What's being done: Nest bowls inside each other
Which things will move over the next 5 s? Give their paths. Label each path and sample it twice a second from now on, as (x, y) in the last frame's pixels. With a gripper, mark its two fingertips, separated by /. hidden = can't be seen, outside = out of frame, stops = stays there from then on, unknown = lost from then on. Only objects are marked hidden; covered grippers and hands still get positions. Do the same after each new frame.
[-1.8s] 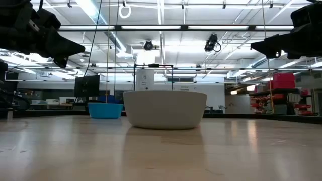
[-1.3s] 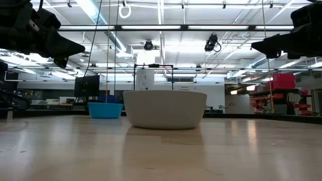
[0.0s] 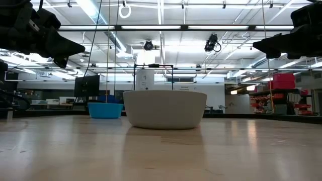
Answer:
robot's right gripper: (260, 44)/(253, 46) (260, 44)/(253, 46) (259, 45)/(253, 46) (259, 45)/(254, 46) (259, 42)/(254, 45) (255, 44)/(251, 48) (248, 56)/(247, 58) (241, 58)/(241, 58) (234, 67)/(233, 75) (233, 65)/(230, 72) (242, 53)/(238, 61)

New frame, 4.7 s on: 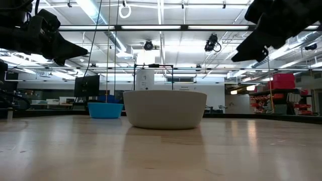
blue bowl: (106, 111) (106, 111) (106, 111) (106, 111) (106, 111) (106, 111) (106, 111) (106, 111) (107, 111) (112, 111) (114, 111)
robot's left gripper: (87, 54)/(87, 54) (87, 54)/(87, 54) (87, 54)/(87, 54) (93, 60)/(93, 60) (105, 87)/(106, 86) (116, 95)/(119, 95) (116, 96)/(120, 94) (119, 109)/(123, 109) (120, 109)/(124, 108) stops
robot's right gripper: (238, 51)/(233, 60) (227, 59)/(225, 65) (189, 59)/(189, 65) (183, 55)/(183, 60) (185, 61)/(186, 64) stops

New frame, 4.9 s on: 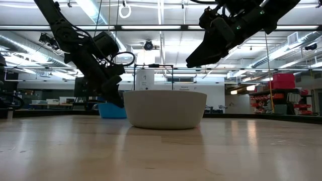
blue bowl: (114, 111) (115, 111) (115, 111) (115, 111) (115, 111) (121, 104) (128, 95) (140, 76) (150, 58) (156, 52) (155, 70)
robot's left gripper: (122, 108)/(122, 108) (122, 108)/(122, 108) (122, 108)/(122, 108) (122, 108)/(122, 108) (122, 108)/(122, 108) (127, 104)/(127, 104) (136, 90)/(136, 90) (147, 66)/(147, 66) (152, 42)/(152, 42) (154, 37)/(154, 37) (153, 57)/(153, 57)
robot's right gripper: (187, 62)/(188, 66) (185, 54)/(183, 58) (208, 23)/(205, 28) (239, 25)/(234, 30) (247, 48)/(243, 51) (252, 46)/(246, 49) (260, 38)/(253, 41) (244, 50)/(242, 53) (245, 53)/(242, 57) (245, 55)/(242, 59) (246, 55)/(242, 60)

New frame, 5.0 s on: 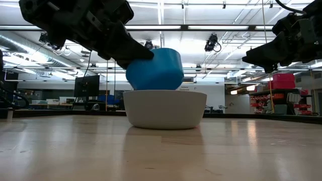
blue bowl: (155, 70) (155, 79) (159, 90) (166, 97) hidden hidden hidden hidden hidden hidden hidden
robot's left gripper: (153, 57)/(153, 57) (153, 62)/(153, 62) (161, 84)/(161, 84) (165, 90)/(165, 90) (169, 89)/(166, 86) (175, 52)/(174, 48) (126, 33)/(124, 29) (100, 47)/(97, 43) (99, 49)/(96, 46) (99, 50)/(96, 47) (97, 57)/(94, 54)
robot's right gripper: (246, 55)/(242, 60) (246, 54)/(242, 60) (246, 52)/(241, 59) (246, 53)/(241, 61) (246, 53)/(241, 61) (252, 52)/(243, 61) (252, 47)/(243, 55) (259, 34)/(247, 44) (253, 55)/(247, 66) (252, 74)/(249, 82) (260, 25)/(253, 30)

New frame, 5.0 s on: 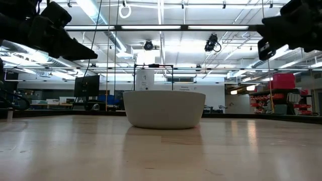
robot's right gripper: (260, 25)/(253, 30) (320, 11)/(304, 20) (312, 55)/(303, 61) outside outside outside outside outside outside outside outside

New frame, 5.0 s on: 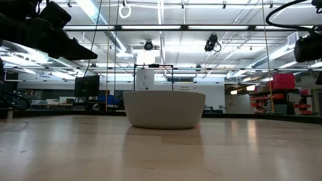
yellow bowl: hidden hidden hidden (321, 111) (295, 93) (246, 47) (242, 48) (250, 33) (267, 19) (283, 13) (253, 14)
robot's right gripper: outside outside outside outside (285, 96)/(285, 96) (241, 48)/(241, 48) (244, 50)/(244, 50) (247, 30)/(247, 30) (265, 23)/(265, 23) (266, 11)/(266, 11) (237, 23)/(237, 23)

